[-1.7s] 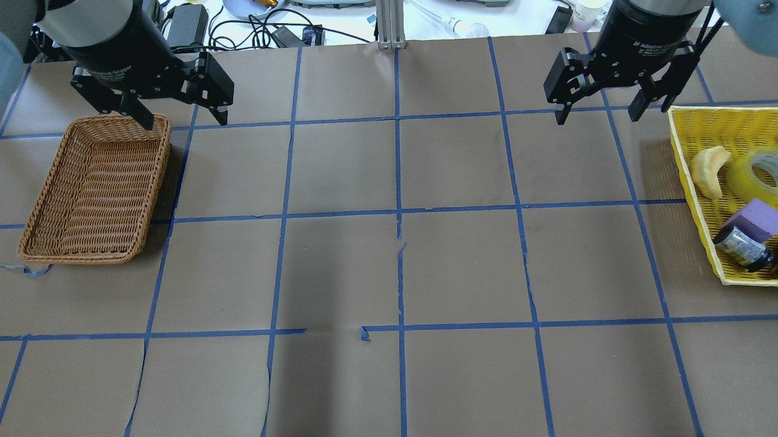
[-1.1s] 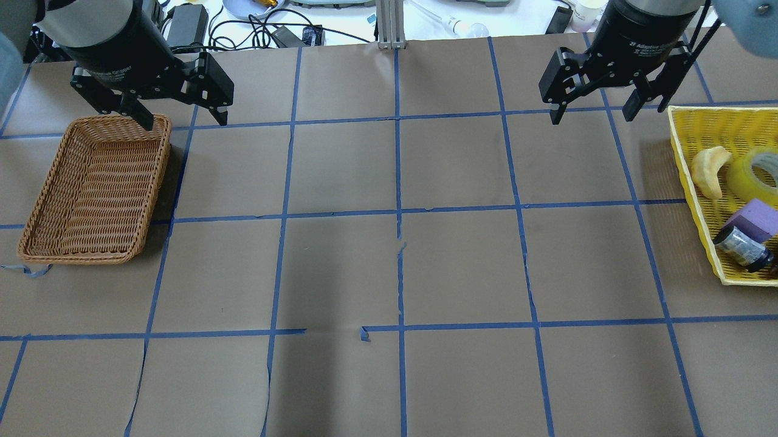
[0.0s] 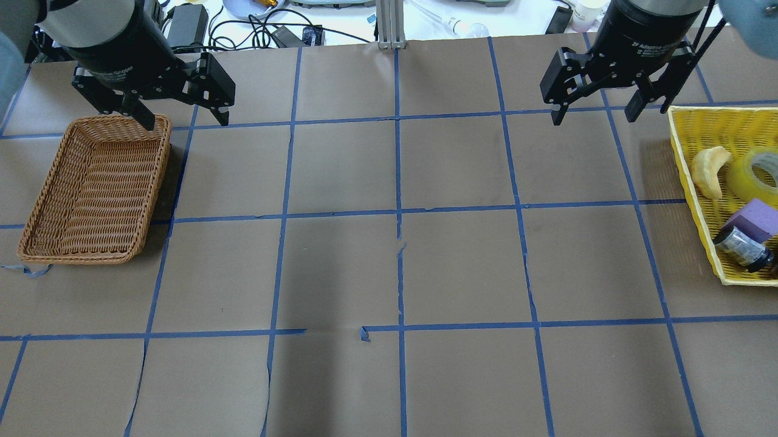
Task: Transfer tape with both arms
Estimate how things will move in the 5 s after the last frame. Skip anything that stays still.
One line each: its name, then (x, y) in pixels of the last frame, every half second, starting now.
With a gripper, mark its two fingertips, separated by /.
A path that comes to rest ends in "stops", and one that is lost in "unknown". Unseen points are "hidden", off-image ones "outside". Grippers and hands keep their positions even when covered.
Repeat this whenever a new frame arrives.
yellow tape roll: (757, 176) (757, 176) (757, 176) (757, 176) (757, 176) (757, 176) (757, 176) (761, 179) (774, 178) hidden (584, 147)
robot's right gripper: (557, 120)/(625, 118) (557, 121)/(625, 118) (559, 136)/(628, 134) (604, 119)/(669, 113) (712, 127)/(770, 127) (734, 156)/outside (722, 176)/(768, 176) (730, 187)/(755, 187) (754, 180)/(766, 179) (733, 147)/(746, 146) (539, 140)/(551, 142)

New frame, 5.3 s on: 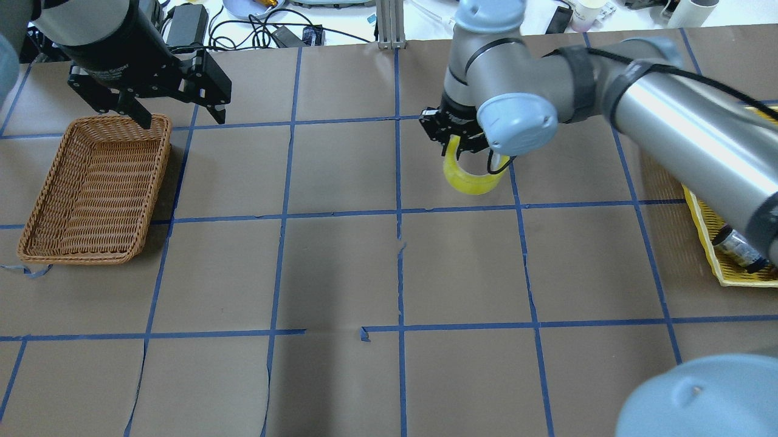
yellow tape roll: (474, 165) (417, 158) (388, 163) (388, 163) (388, 163) (388, 163) (388, 163) (387, 161) (384, 148) (311, 111) (174, 118)
robot's left gripper: (153, 124)/(221, 118) (153, 124)/(220, 118) (155, 123)/(221, 118) (178, 132)/(238, 123) (257, 173)/(295, 144) (317, 172)/(339, 138) (357, 172)/(379, 139) (365, 186)/(382, 161) (366, 165)/(372, 158) (290, 121)/(299, 116) (146, 122)/(156, 121)
robot's right gripper: (446, 151)/(457, 154) (389, 142)/(398, 146) (365, 146)/(378, 152) (377, 116)/(419, 131) (497, 111)/(552, 117) (541, 153)/(606, 151) (543, 154)/(608, 152) (542, 141)/(609, 139) (540, 138)/(606, 137) (543, 145)/(609, 144) (543, 147)/(610, 146)

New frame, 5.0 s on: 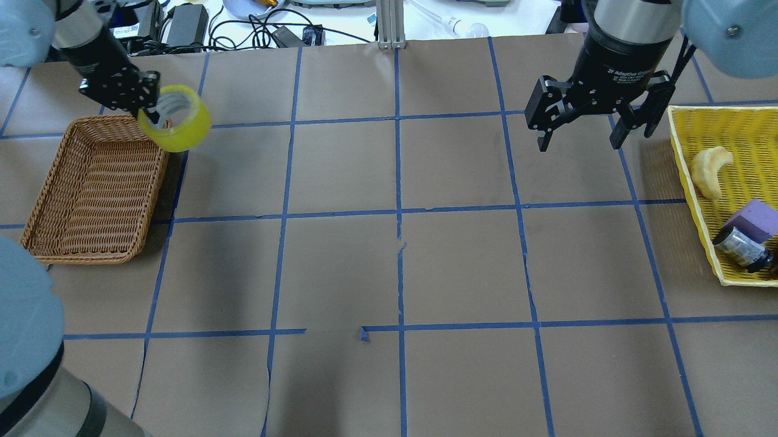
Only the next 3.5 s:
yellow tape roll: (174, 118) (106, 163) (113, 186) stops
robot's left gripper: (146, 122)/(156, 121) (80, 162)/(89, 164) (70, 177)/(96, 183) (68, 138)/(115, 144) (143, 108)/(207, 107) (200, 119)/(266, 120) (208, 115)/(273, 116) (210, 115)/(274, 116)
robot's right gripper: (543, 147)/(610, 146) (542, 149)/(608, 148) (541, 150)/(607, 149) (540, 146)/(606, 145) (540, 125)/(606, 124) stops

